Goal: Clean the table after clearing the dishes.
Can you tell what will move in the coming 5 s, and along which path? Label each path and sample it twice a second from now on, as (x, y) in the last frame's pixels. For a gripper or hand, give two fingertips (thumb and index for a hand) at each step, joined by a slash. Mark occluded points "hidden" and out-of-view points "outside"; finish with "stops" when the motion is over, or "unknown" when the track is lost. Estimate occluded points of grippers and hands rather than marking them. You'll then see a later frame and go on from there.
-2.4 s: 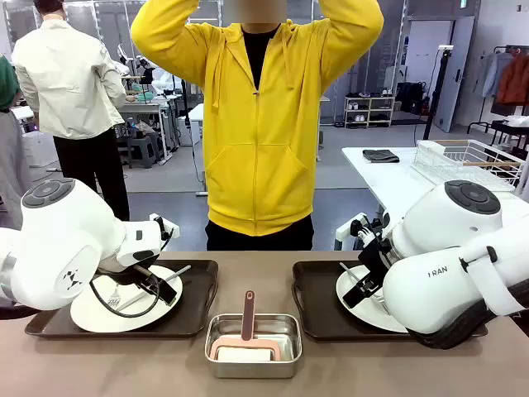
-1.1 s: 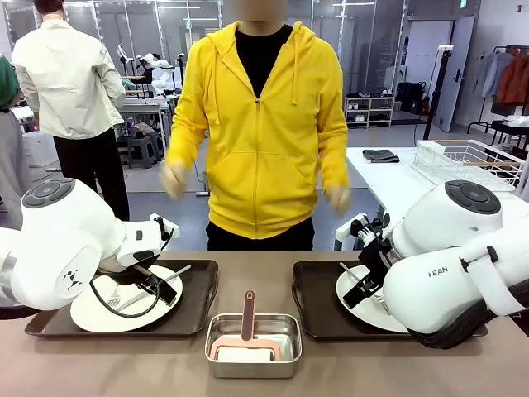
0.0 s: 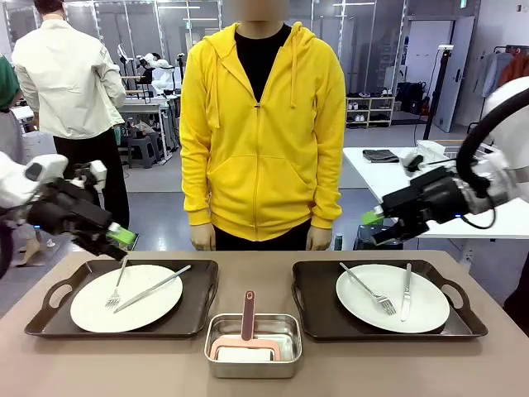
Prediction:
dark brown tray: (387, 301) (387, 301) (387, 301) (387, 301) (387, 301) (387, 301) (385, 300) (379, 273) (373, 234) (368, 194) (379, 180)
white plate: (393, 298) (393, 298) (393, 298) (393, 298) (393, 298) (393, 298) (391, 296) (384, 269) (375, 229) (367, 188) hidden
silver fork: (370, 291) (370, 291) (370, 291) (370, 291) (370, 291) (370, 291) (369, 290) (366, 264) (366, 226) (366, 188) hidden
silver knife: (407, 293) (407, 293) (407, 293) (407, 293) (407, 293) (407, 293) (405, 292) (394, 265) (381, 224) (367, 184) hidden
hand on the left: (213, 247)/(207, 254) (215, 248)/(209, 255) (212, 247)/(206, 254) (209, 248)/(203, 255) (242, 234)/(239, 242) (282, 252)/(280, 267) (303, 263)/(294, 287) (318, 244)/(311, 270) (339, 213)/(337, 238) (359, 182)/(363, 206) (380, 171)/(384, 188)
hand on the right: (308, 247)/(314, 254) (306, 247)/(312, 254) (305, 247)/(311, 254) (302, 247)/(307, 254) (337, 234)/(343, 240) (426, 240)/(434, 253) (440, 262)/(454, 277) (418, 240)/(429, 256) (389, 201)/(392, 215) (360, 161)/(356, 174) (361, 151)/(359, 160)
robot's left gripper: (125, 241)/(121, 258) (20, 221)/(26, 246) outside stops
robot's right gripper: (378, 241)/(368, 221) (479, 240)/(472, 210) outside outside outside outside outside outside outside outside (417, 218)/(400, 196)

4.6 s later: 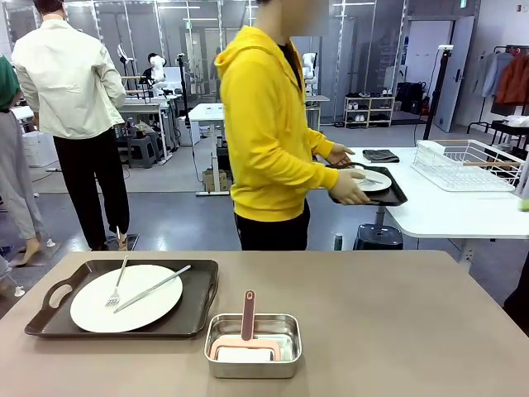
dark brown tray: (367, 186) (381, 179) (396, 177) (399, 177) (399, 176) (399, 176) hidden hidden hidden (399, 176) (399, 176)
white plate: (365, 180) hidden hidden hidden (393, 173) (393, 173) hidden hidden hidden hidden hidden
silver fork: (366, 180) hidden hidden hidden (393, 171) (390, 170) (394, 132) (395, 107) (390, 110) (390, 116) (398, 121)
silver knife: (365, 175) hidden hidden hidden (395, 169) (395, 169) hidden hidden hidden hidden hidden
dark gray cloth: (380, 156) (380, 156) hidden hidden hidden hidden (385, 106) (390, 108) (392, 111) (388, 113) (382, 115)
hand on the left: (364, 176)/(369, 199) (384, 170)/(388, 185) outside outside (388, 170)/(393, 172) (384, 167)/(390, 170) (390, 133)/(394, 137) (393, 111)/(397, 117) (389, 114)/(393, 120) (388, 118)/(392, 124) (394, 122)/(397, 127)
hand on the right: (354, 153)/(349, 165) (363, 150)/(361, 159) outside outside outside outside (371, 108)/(381, 106) (374, 107)/(388, 105) (376, 108)/(393, 106) (376, 110)/(392, 108) outside
robot's right gripper: outside/(523, 208) (396, 219)/(377, 200) (319, 237)/(297, 235) (284, 271)/(266, 275) (287, 270)/(268, 274) (279, 270)/(265, 277) (264, 271)/(257, 279) (252, 284)/(251, 290) (251, 300)/(250, 303) (248, 307)/(245, 308) (248, 315)/(246, 315)

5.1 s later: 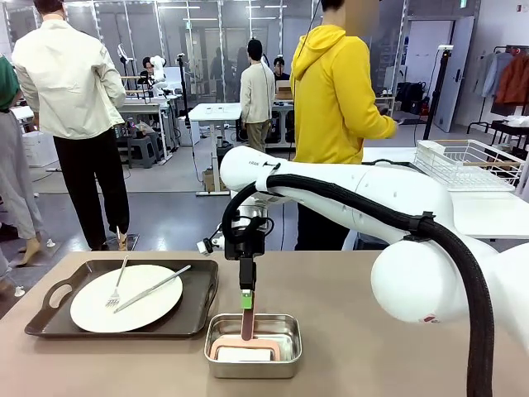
pink lint roller: (246, 336) (246, 334) (246, 330) (263, 299) (283, 261) (335, 285) (363, 307) (360, 304) (348, 300) (339, 301) (357, 303)
silver fork: (400, 122) (423, 137) (427, 150) (427, 152) (427, 152) (427, 152) (427, 152) (427, 152) hidden hidden hidden
silver knife: hidden hidden hidden hidden (395, 168) (405, 145) (400, 127) (390, 129) (388, 129) (404, 125) (431, 126)
dark gray cloth: (380, 115) (371, 126) (367, 135) hidden hidden hidden (386, 133) (387, 135) (385, 135) (384, 135) hidden
hand on the left: (395, 122)/(398, 128) (425, 127)/(424, 137) (419, 143)/(416, 152) (406, 154)/(402, 162) (394, 163)/(388, 170) (399, 144)/(398, 153) (396, 126)/(398, 135) (386, 125)/(389, 133) (384, 124)/(387, 132) (401, 124)/(403, 131) (430, 125)/(429, 134)
robot's right gripper: (248, 315)/(247, 315) (249, 311)/(248, 311) (248, 302)/(247, 301) (253, 252)/(250, 252) (295, 226)/(288, 226) (362, 254)/(352, 252) (389, 287)/(379, 283) (389, 290)/(379, 285) (378, 276)/(369, 271) (360, 285)/(352, 280) (379, 287)/(371, 283)

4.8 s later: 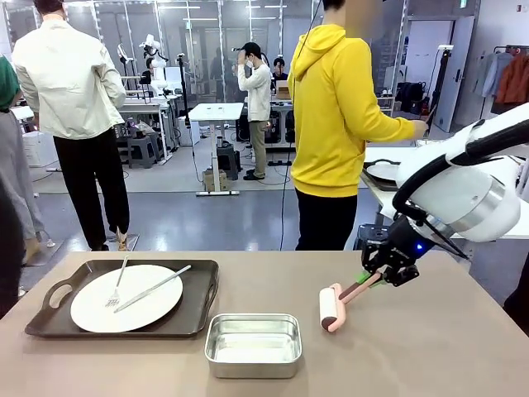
pink lint roller: (341, 302) (379, 304) (423, 306) (454, 307) (458, 301) (452, 295) (448, 291) (440, 286) (401, 266) (336, 265) (275, 287)
white plate: (393, 173) (393, 173) (393, 173) (393, 171) (392, 163) (400, 156) (403, 151) (393, 145) (394, 144) (397, 144) (403, 144)
silver knife: (428, 119) (435, 137) (434, 146) (434, 149) (434, 149) (434, 149) (434, 149) (434, 149) hidden hidden (434, 149)
dark gray cloth: hidden (372, 135) hidden hidden hidden hidden (396, 134) (409, 141) (411, 141) hidden hidden
hand on the left: (425, 124)/(425, 132) (439, 127)/(436, 137) (424, 151)/(419, 161) (409, 170)/(404, 181) (411, 161)/(411, 171) (414, 151)/(415, 161) (412, 143)/(413, 153) (396, 134)/(396, 146) (398, 132)/(401, 144) (398, 132)/(401, 144) (403, 135)/(405, 145)
hand on the right: outside outside outside outside outside outside (387, 127)/(395, 127) (397, 133)/(409, 136) (399, 131)/(410, 135) outside outside
robot's right gripper: (368, 287)/(360, 282) (409, 287)/(400, 283) (454, 288)/(446, 284) (488, 287)/(479, 284) (484, 276)/(475, 273) (474, 266)/(464, 264) (476, 267)/(467, 265) (475, 266)/(466, 264) (451, 246)/(444, 246) (356, 228)/(352, 233) (271, 250)/(270, 256)

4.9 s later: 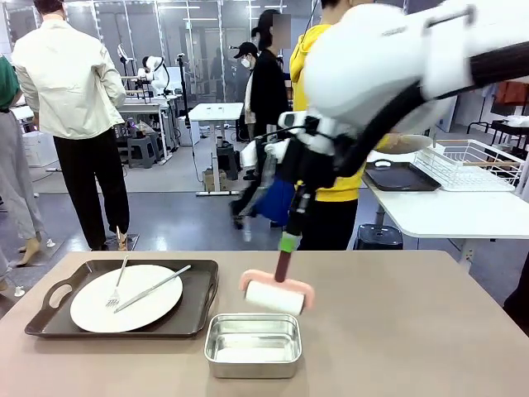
pink lint roller: (279, 285) (261, 299) (253, 310) (251, 320) (249, 327) (247, 331) stops
white plate: (403, 144) hidden hidden hidden (489, 151) stops
hand on the left: (398, 136)/(400, 146) (422, 130)/(427, 138) outside outside outside (374, 173)/(366, 183) (335, 206)/(341, 213) (347, 198)/(353, 202) (346, 200)/(352, 203) (324, 207)/(329, 211) (271, 221)/(270, 226)
robot's right gripper: (284, 245)/(282, 251) (252, 268)/(251, 274) (258, 274)/(256, 280) (257, 282)/(253, 295) (255, 270)/(251, 286) (257, 263)/(252, 285) (257, 264)/(252, 285) (257, 264)/(252, 285) (257, 264)/(252, 285) (272, 253)/(262, 262) (354, 244)/(348, 233)

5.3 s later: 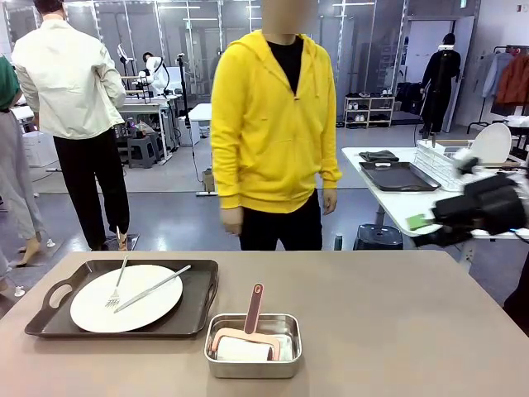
dark brown tray: (126, 299) (126, 299) (126, 299) (126, 299) (126, 299) (159, 282) (214, 254) (336, 199) (385, 168) (390, 169) (398, 173)
white plate: (126, 299) (126, 299) (126, 299) (126, 299) (126, 299) (157, 281) (207, 252) (335, 198) (382, 165) (384, 167) (390, 171)
silver fork: (117, 285) (117, 285) (117, 285) (117, 285) (117, 285) (144, 270) (188, 246) (319, 200) (376, 167) hidden hidden
silver knife: (152, 289) (152, 289) (152, 289) (152, 289) (152, 289) (174, 274) (210, 251) (334, 198) (383, 164) (385, 165) (391, 170)
hand on the left: (240, 230)/(235, 236) (214, 231)/(211, 238) (222, 238)/(218, 246) (178, 241)/(174, 251) (86, 254)/(80, 267) (90, 261)/(83, 280) (145, 241)/(145, 265) (308, 193)/(314, 218) (392, 163)/(398, 181) (401, 171)/(404, 185) (406, 176)/(409, 189)
hand on the right: (325, 207)/(325, 214) (310, 231)/(312, 239) (315, 246)/(319, 255) (298, 246)/(299, 255) (241, 258)/(244, 274) (237, 258)/(242, 276) (273, 227)/(273, 242) (347, 168)/(344, 179) (353, 137)/(350, 147) outside outside
robot's left gripper: outside outside outside outside outside outside outside outside (18, 220)/(17, 244) (129, 229)/(123, 244) (208, 259)/(199, 265)
robot's right gripper: (415, 244)/(412, 225) outside outside stops

